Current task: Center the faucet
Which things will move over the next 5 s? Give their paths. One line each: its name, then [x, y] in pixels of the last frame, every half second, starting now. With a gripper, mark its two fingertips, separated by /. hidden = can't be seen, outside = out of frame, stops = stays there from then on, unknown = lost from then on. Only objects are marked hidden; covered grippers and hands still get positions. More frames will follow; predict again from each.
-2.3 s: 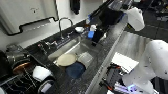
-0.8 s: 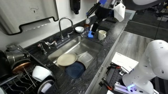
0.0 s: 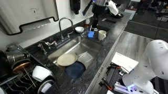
gripper: [93, 24]/[92, 30] [93, 19]/[93, 25] [87, 18]/[89, 22] [82, 17]/[82, 22] [81, 17]/[82, 21] [77, 16]/[77, 21] [74, 20]/[74, 24] [73, 21]/[73, 25] [70, 23]/[70, 27] [69, 24]/[70, 27] [67, 25]/[69, 27]

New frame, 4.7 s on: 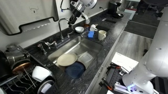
gripper: [69, 24]/[70, 27] [66, 25]/[68, 27] [64, 24]/[66, 26] [62, 24]/[65, 26] [63, 23]/[66, 26] [66, 23]/[67, 27] [72, 23]/[71, 27] [73, 23]/[73, 27] [71, 24]/[69, 30] [66, 24]/[64, 29] [65, 24]/[64, 28]

